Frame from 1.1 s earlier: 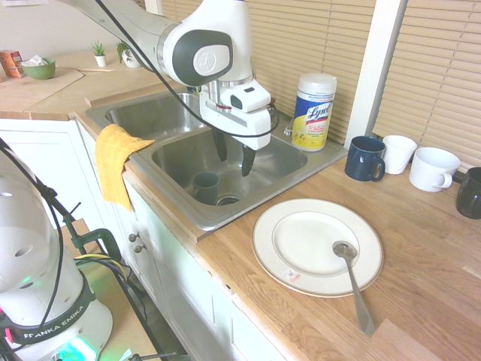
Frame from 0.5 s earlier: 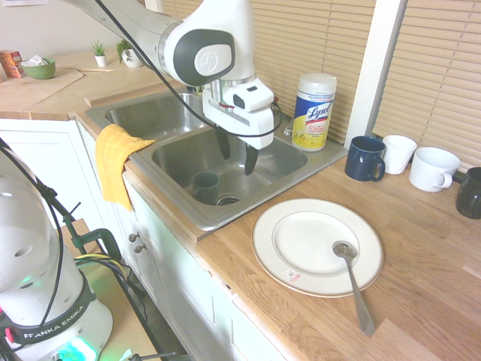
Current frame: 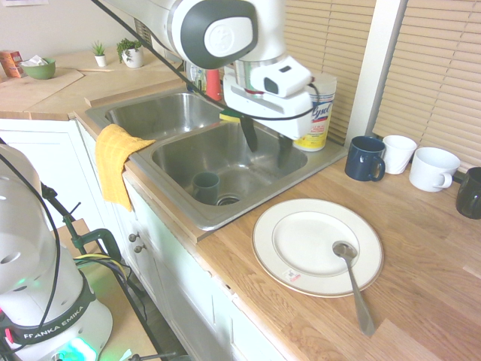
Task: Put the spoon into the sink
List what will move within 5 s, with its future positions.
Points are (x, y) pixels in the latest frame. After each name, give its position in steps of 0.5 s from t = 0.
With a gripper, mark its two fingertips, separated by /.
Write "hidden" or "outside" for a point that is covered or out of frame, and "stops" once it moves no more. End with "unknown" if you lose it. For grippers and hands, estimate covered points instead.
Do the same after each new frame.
metal spoon: (354, 286) (354, 286) (354, 286) (354, 286) (354, 286) (352, 284) (344, 280) (330, 256) (315, 197) (235, 143) (229, 164)
robot gripper: (253, 152)/(280, 168) (272, 186)/(308, 202) (290, 206)/(325, 222) (308, 224)/(341, 241) (325, 243)/(358, 261) (339, 258)/(357, 267) (343, 262)/(351, 266) (340, 241)/(345, 244) (328, 179)/(333, 180) (246, 129)/(250, 130) (237, 154)/(240, 156)

